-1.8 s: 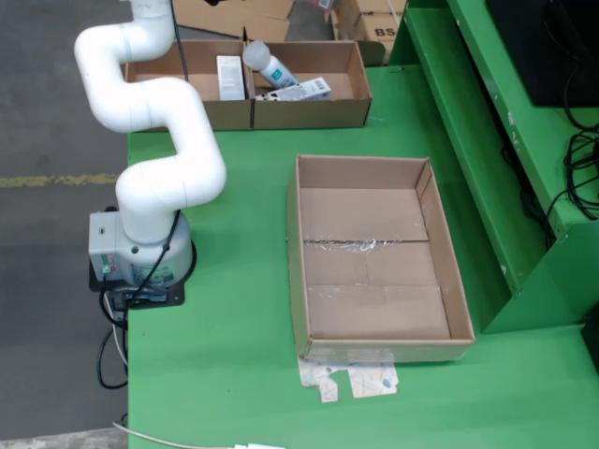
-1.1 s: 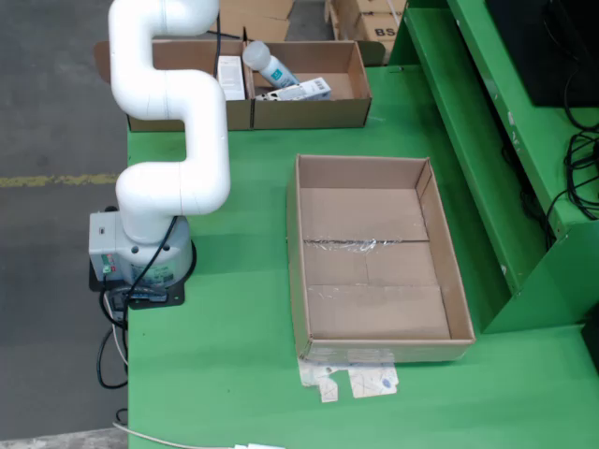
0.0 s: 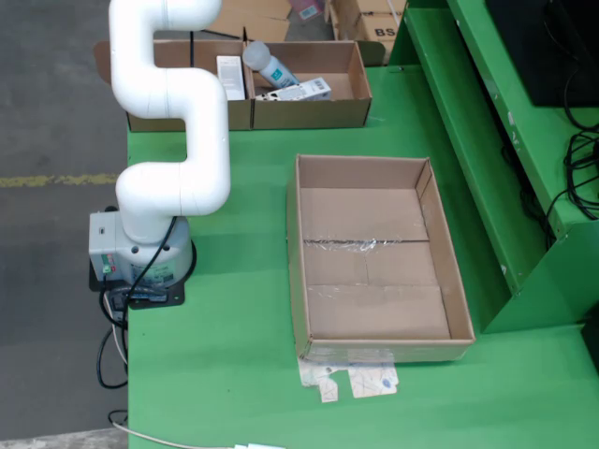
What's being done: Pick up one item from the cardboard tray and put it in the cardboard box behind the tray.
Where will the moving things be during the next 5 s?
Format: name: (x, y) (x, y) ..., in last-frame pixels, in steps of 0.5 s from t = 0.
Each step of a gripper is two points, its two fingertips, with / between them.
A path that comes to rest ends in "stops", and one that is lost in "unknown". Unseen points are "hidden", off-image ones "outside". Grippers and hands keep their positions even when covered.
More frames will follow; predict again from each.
pink carton: (303, 3) (265, 25) (253, 46) hidden hidden hidden hidden hidden hidden hidden hidden
black two-finger gripper: outside (241, 7)/(266, 0) (219, 21)/(248, 16) (207, 26)/(232, 24) (206, 26)/(226, 24) (206, 26)/(226, 24) (204, 26)/(227, 24) (195, 26)/(233, 23) (175, 22)/(247, 18) (168, 21)/(253, 15) (168, 21)/(253, 15)

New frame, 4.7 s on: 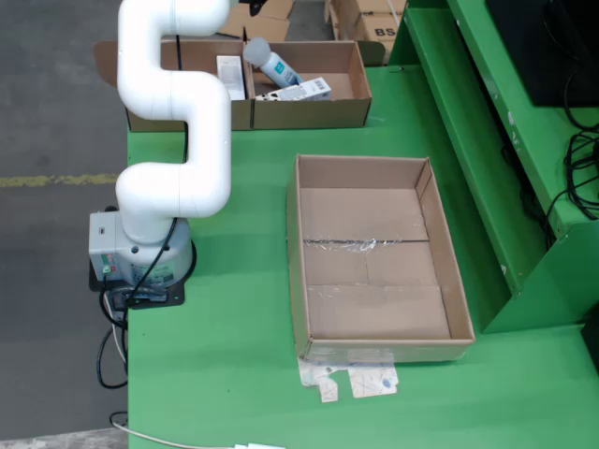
black two-finger gripper: (168, 21)/(253, 15) (168, 21)/(253, 15) (168, 21)/(253, 15) (168, 22)/(251, 16) (169, 16)/(253, 11) (201, 18)/(285, 10) (241, 37)/(328, 22) (263, 104)/(348, 87) (281, 143)/(360, 132) (292, 171)/(372, 158) (301, 199)/(384, 182)

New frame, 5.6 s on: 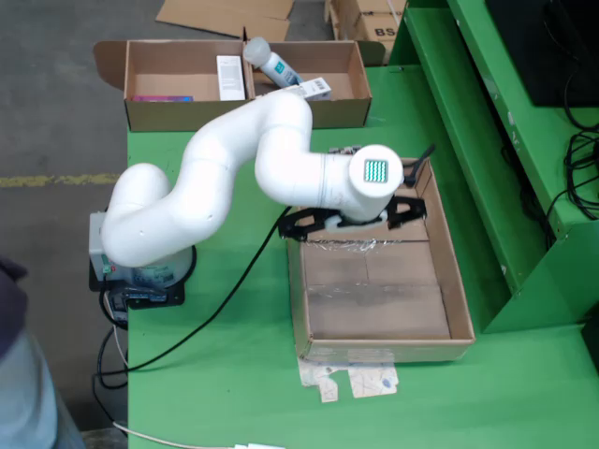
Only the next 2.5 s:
black two-finger gripper: (300, 239)/(390, 227) (287, 270)/(383, 275) (266, 298)/(362, 325) (240, 335)/(317, 375) (235, 342)/(312, 380) (235, 342)/(312, 380)

